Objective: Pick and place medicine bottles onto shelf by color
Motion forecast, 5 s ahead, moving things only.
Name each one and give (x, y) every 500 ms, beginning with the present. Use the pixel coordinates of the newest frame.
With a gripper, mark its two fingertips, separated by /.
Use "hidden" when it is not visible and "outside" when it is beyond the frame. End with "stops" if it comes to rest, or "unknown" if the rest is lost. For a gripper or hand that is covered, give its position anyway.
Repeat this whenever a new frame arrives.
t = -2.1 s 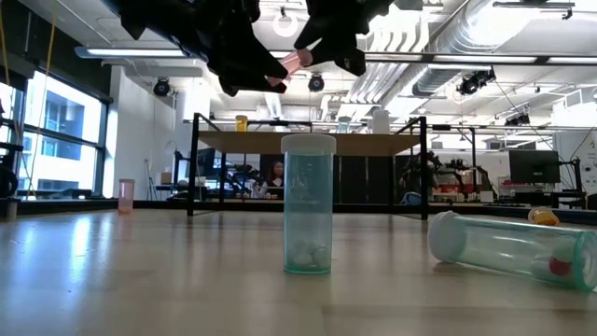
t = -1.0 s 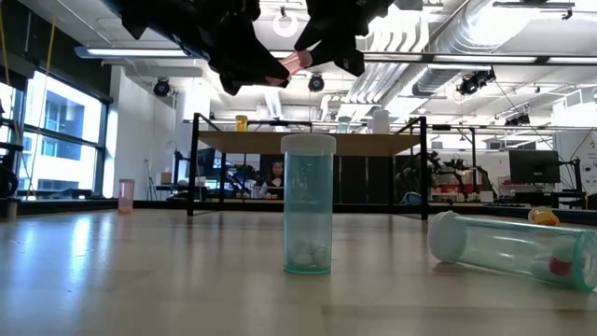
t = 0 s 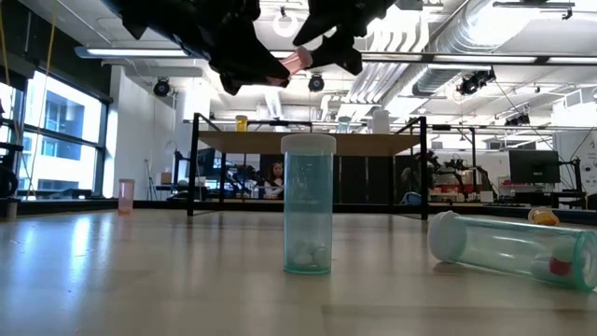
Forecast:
pink medicine bottle: (289, 65) (292, 62) (288, 41) (284, 25) (284, 25) (282, 27) (281, 28) (281, 30) (282, 30) (288, 40) (296, 52)
robot's left gripper: (287, 83)/(288, 77) (290, 79)/(293, 74) (290, 50)/(296, 46) (287, 35)/(293, 29) (287, 35)/(293, 31) (281, 41)/(287, 38) (281, 42)/(287, 38) (281, 42)/(287, 39) (281, 42)/(287, 39) (280, 47)/(289, 43) (276, 50)/(289, 44)
robot's right gripper: (297, 48)/(303, 69) (300, 11)/(304, 32) outside/(303, 19) outside/(289, 0) (280, 6)/(285, 22) (280, 9)/(285, 25) (278, 13)/(284, 29) (279, 16)/(283, 26) (279, 17)/(283, 26) (279, 18)/(283, 28) (286, 32)/(291, 40)

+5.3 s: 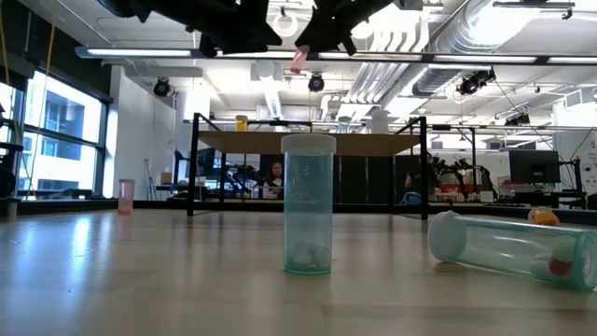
pink medicine bottle: (300, 59) (298, 94) (294, 119) (292, 124) (290, 125) (289, 126) (290, 126) (291, 127) (285, 127) stops
robot's left gripper: (268, 49)/(281, 44) (248, 38)/(258, 32) (241, 33)/(250, 26) (240, 37)/(249, 30) stops
robot's right gripper: (295, 45)/(300, 51) (292, 83)/(297, 87) (288, 107)/(293, 109) (285, 113)/(289, 115) (277, 107)/(282, 109) (281, 113)/(285, 115) (284, 116)/(288, 117) (285, 116)/(289, 118) (277, 118)/(282, 120) stops

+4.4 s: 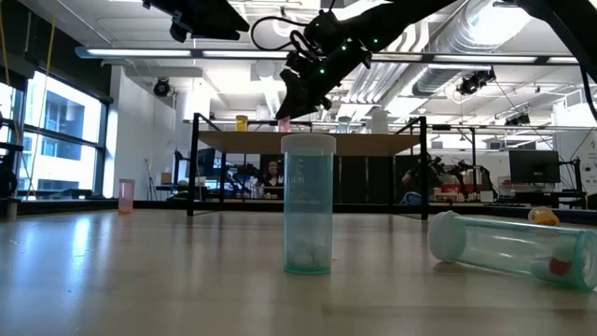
robot's right gripper: (277, 118)/(282, 120) (277, 118)/(282, 120) (276, 119)/(283, 122) (276, 116)/(284, 119) (275, 111)/(282, 113) (288, 88)/(295, 91) (321, 88)/(327, 91) (346, 104)/(347, 107) (345, 105)/(345, 108) (343, 114)/(343, 117) (344, 117)/(346, 120)

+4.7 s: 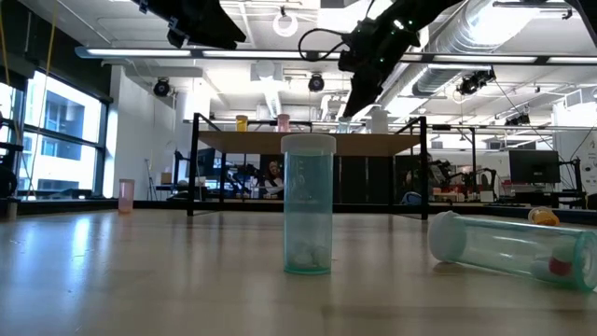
light blue medicine bottle: (344, 128) (343, 128) (343, 128) (342, 128) (340, 127) (333, 125) stops
robot's right gripper: (343, 116)/(344, 119) (344, 118)/(347, 121) (340, 116)/(344, 120) (340, 123)/(343, 125) (339, 122)/(342, 125) (328, 117)/(330, 118) (327, 117)/(329, 119) (325, 122)/(327, 123) (325, 122)/(327, 124) (323, 121)/(326, 123) (326, 97)/(330, 100)

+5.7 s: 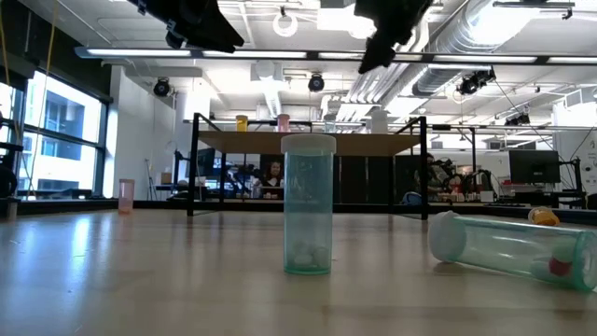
robot's left gripper: (235, 51)/(243, 45) (236, 51)/(244, 44) (235, 56)/(241, 49) (238, 54)/(243, 44) (240, 42)/(241, 24) (237, 25)/(234, 3) stops
robot's right gripper: (364, 63)/(361, 74) (408, 86)/(409, 98) (456, 101)/(461, 116) (504, 86)/(506, 105) outside outside outside outside outside outside outside

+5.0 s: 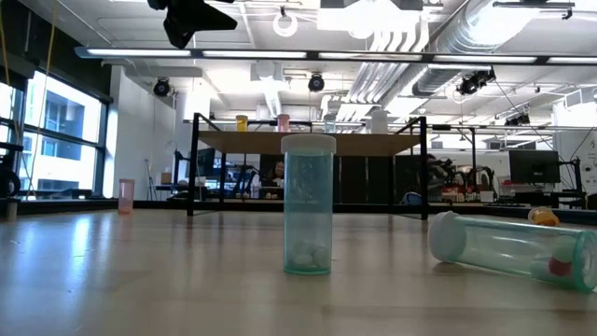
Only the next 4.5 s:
amber medicine bottle: hidden hidden (480, 68) (392, 62) (356, 54) (338, 52) (325, 59) (298, 64) (271, 70) (244, 76)
robot's left gripper: (236, 25)/(235, 2) (235, 28)/(232, 7) (222, 57)/(218, 44) (218, 71)/(217, 64) (210, 90)/(209, 81) (208, 96)/(209, 88) (207, 102)/(210, 97) (202, 109)/(206, 104) (192, 117)/(195, 113) (193, 116)/(196, 112)
robot's right gripper: outside outside (483, 75)/(486, 84) (379, 58)/(383, 66) (336, 43)/(338, 49) (339, 42)/(342, 47) (318, 54)/(321, 58) (285, 75)/(288, 78) (258, 80)/(261, 83) (240, 67)/(245, 71)

